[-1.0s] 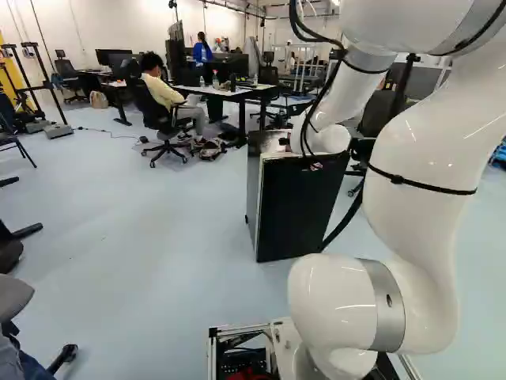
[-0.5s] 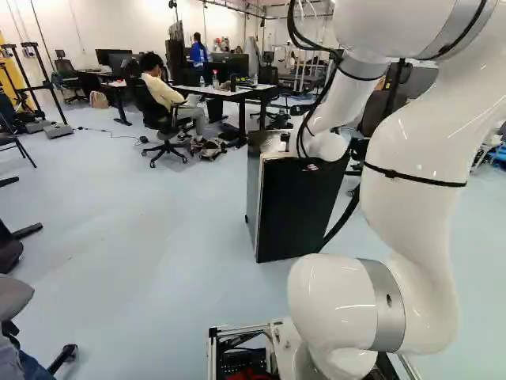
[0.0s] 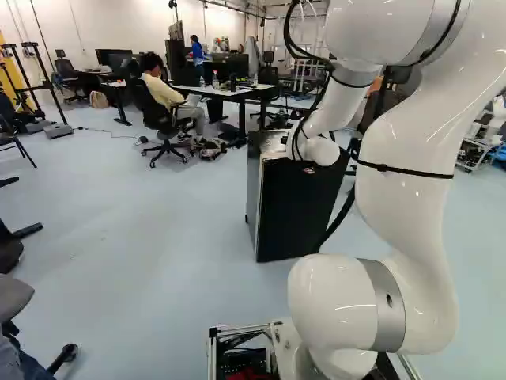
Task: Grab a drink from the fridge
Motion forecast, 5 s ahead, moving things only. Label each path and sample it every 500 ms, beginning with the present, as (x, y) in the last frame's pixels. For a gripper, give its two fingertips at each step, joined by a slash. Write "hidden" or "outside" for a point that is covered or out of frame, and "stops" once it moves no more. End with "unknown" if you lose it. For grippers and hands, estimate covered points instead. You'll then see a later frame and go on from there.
robot's right gripper: (285, 138)/(313, 139) (284, 142)/(311, 143) (282, 139)/(308, 141) (284, 139)/(304, 140) (289, 136)/(299, 137) (290, 129)/(301, 130) (290, 129)/(300, 129) (288, 130)/(298, 131) (283, 134)/(295, 134) (278, 143)/(290, 143) (274, 155)/(286, 155)

